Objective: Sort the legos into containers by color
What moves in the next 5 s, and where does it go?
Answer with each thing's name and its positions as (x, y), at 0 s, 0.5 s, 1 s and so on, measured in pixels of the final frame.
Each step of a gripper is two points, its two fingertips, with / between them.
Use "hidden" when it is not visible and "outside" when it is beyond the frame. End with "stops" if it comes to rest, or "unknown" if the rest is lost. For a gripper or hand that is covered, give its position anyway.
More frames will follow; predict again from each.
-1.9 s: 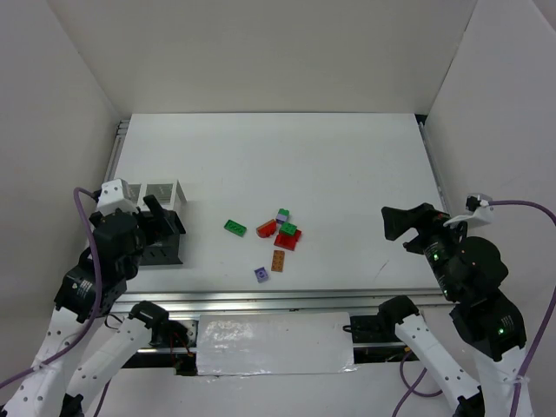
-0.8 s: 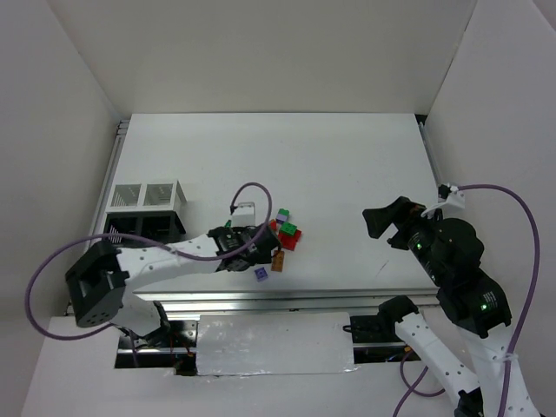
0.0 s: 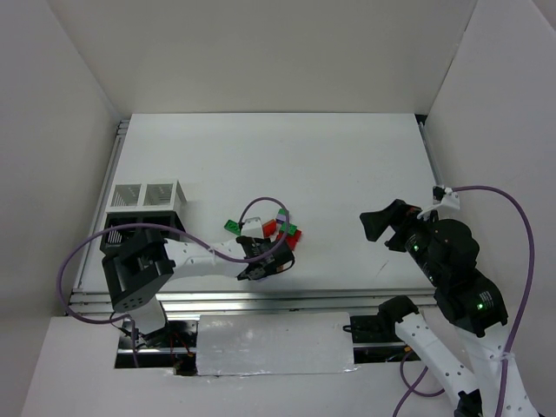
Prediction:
lavender lego brick: (281, 218) (281, 218) (281, 218) (281, 218) (281, 218) (281, 218) (281, 218) (281, 216) (278, 197) hidden hidden
robot's left gripper: (246, 271)/(266, 266) (237, 253)/(249, 249) (156, 192)/(165, 182) (149, 193)/(159, 182) (141, 195)/(162, 172) (162, 206)/(194, 195) (164, 223)/(196, 218) (164, 223)/(197, 217) (216, 214)/(238, 213) (258, 199)/(276, 203) (262, 198)/(278, 202)
robot's right gripper: (361, 211)/(389, 218) (360, 212)/(388, 218) (350, 213)/(377, 218) (341, 214)/(367, 219) (321, 208)/(347, 214) (277, 198)/(300, 204) (277, 206)/(293, 211) (281, 210)/(291, 212) (282, 183)/(291, 189) (273, 186)/(282, 195) (277, 188)/(285, 198)

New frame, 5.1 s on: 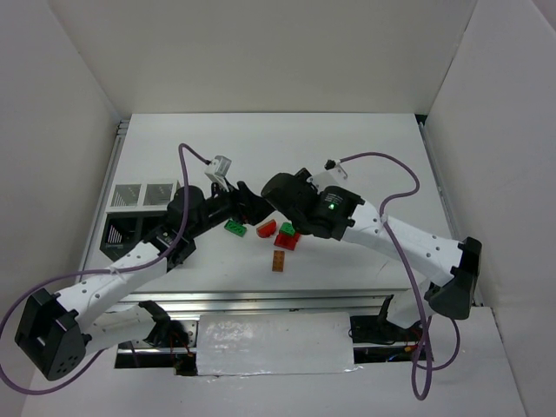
small green lego: hidden hidden hidden hidden hidden hidden (271, 207) (268, 227) (261, 228) (256, 216) (248, 195)
robot's left gripper: (263, 199)/(278, 203) (269, 195)/(280, 199) (267, 197)/(274, 200) (179, 173)/(190, 166) (151, 189)/(162, 180) (147, 196)/(169, 177) (220, 194)/(238, 213) (253, 205)/(263, 242) (264, 207)/(273, 237) (265, 216)/(269, 229) (238, 188)/(248, 194)
robot's right gripper: (278, 189)/(286, 198) (273, 185)/(282, 193) (279, 181)/(288, 190) (301, 178)/(311, 185) (282, 189)/(293, 192) (277, 189)/(288, 191) (268, 199)/(277, 199) (263, 222)/(267, 224) (258, 224)/(261, 225) (256, 219)/(260, 220) (269, 200)/(282, 210)

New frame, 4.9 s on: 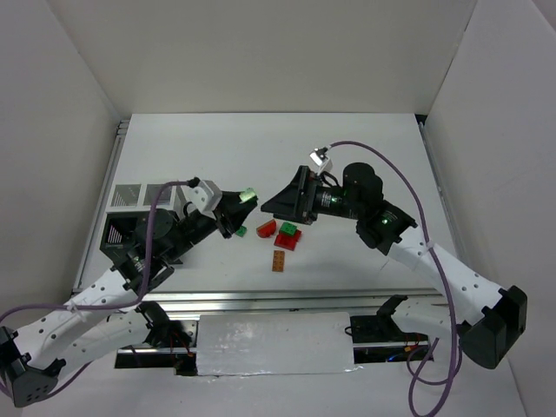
long green lego: (235, 228) (235, 228) (235, 228) (235, 228) (235, 228) (235, 228) (233, 231) hidden (135, 196) (132, 199) hidden
robot's left gripper: (248, 193)/(256, 202) (127, 182)/(136, 175) (118, 198)/(125, 189) (125, 195)/(148, 174) (211, 213)/(241, 208) (221, 234)/(243, 216) (229, 233)/(236, 226) (212, 194)/(222, 187) (123, 196)/(129, 185) (116, 211)/(130, 186) (133, 185)/(156, 164)
robot's right gripper: (262, 205)/(274, 212) (294, 195)/(311, 202) (294, 200)/(312, 206) (294, 201)/(313, 206) (313, 209)/(335, 209) (312, 215)/(333, 215) (312, 217)/(334, 217) (311, 219)/(333, 219) (308, 221)/(329, 220) (306, 222)/(328, 221) (299, 222)/(326, 226)

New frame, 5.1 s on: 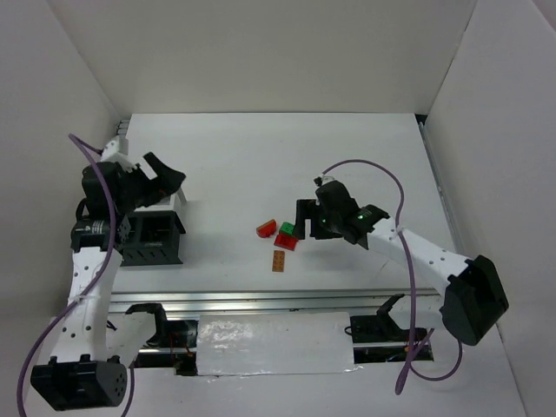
green square lego: (288, 228) (288, 228) (291, 227) (301, 221) (302, 213) (285, 213) (278, 216) (289, 200) (294, 202) (295, 204) (293, 207)
narrow red lego: (291, 234) (291, 234) (294, 232) (302, 226) (301, 218) (278, 217) (269, 219) (250, 208) (208, 195) hidden (162, 235)
robot's left gripper: (159, 186)/(183, 174) (187, 207)/(210, 206) (191, 208)/(212, 209) (192, 209)/(213, 209) (217, 209)/(234, 212) (271, 220)/(277, 239) (276, 222)/(277, 232) (250, 209)/(256, 215) (145, 224)/(156, 214) (139, 238)/(152, 223) (156, 219)/(181, 200)
robot's right gripper: (294, 232)/(319, 231) (281, 226)/(299, 218) (283, 228)/(294, 222) (291, 224)/(301, 220) (295, 195)/(306, 195) (279, 211)/(282, 208) (273, 215)/(274, 210) (284, 196)/(289, 193) (291, 197)/(296, 194) (291, 201)/(296, 198) (287, 202)/(293, 200)

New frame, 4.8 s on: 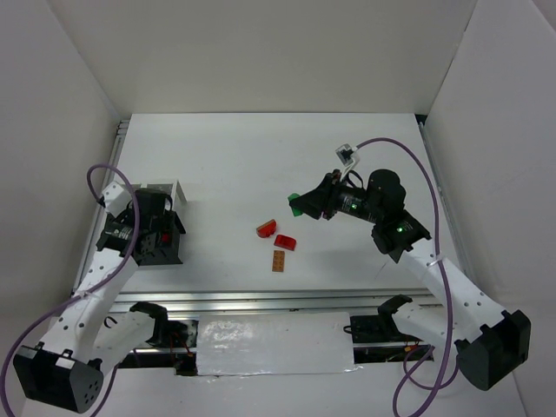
green square lego: (295, 205) (290, 209) (283, 215) (275, 223) (270, 225) (271, 223) (271, 221) (270, 220) (272, 219) (247, 196) hidden
robot's left gripper: (139, 235)/(159, 214) (210, 197)/(227, 201) (257, 213)/(269, 249) (265, 204)/(282, 241) (272, 210)/(282, 232) (272, 206)/(285, 238) (269, 208)/(282, 238) (268, 210)/(278, 231) (269, 208)/(280, 229) (256, 197)/(271, 214) (123, 168)/(140, 156)
robot's right gripper: (290, 201)/(296, 198) (283, 207)/(286, 204) (279, 205)/(282, 210) (268, 218)/(271, 222) (263, 218)/(267, 222) (263, 214)/(266, 218) (264, 214)/(267, 218) (264, 212)/(267, 216) (263, 210)/(268, 216) (275, 197)/(283, 206) (312, 196)/(327, 204)

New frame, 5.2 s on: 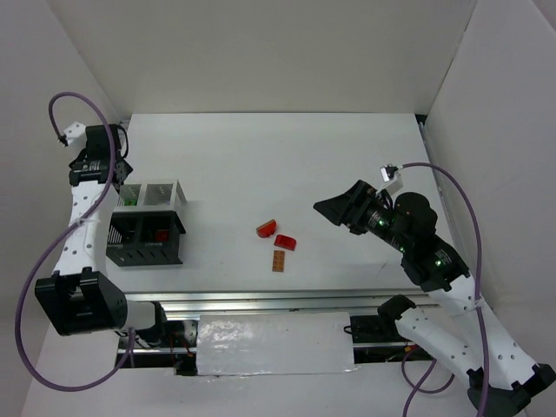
robot's left gripper: (102, 185)/(117, 171) (108, 198)/(124, 185) (111, 198)/(126, 185) (113, 199)/(128, 186) (113, 199)/(128, 186) (114, 199)/(130, 187) (121, 202)/(136, 190) (114, 206)/(137, 188) (141, 181)/(172, 169) (167, 204)/(198, 204) (173, 213)/(203, 215)
robot's right gripper: (315, 202)/(330, 209) (316, 207)/(332, 213) (316, 207)/(331, 213) (315, 208)/(330, 214) (314, 208)/(329, 213) (313, 210)/(329, 215) (310, 214)/(325, 219) (307, 216)/(323, 220) (301, 219)/(323, 223) (280, 243)/(301, 235) (280, 243)/(295, 235)

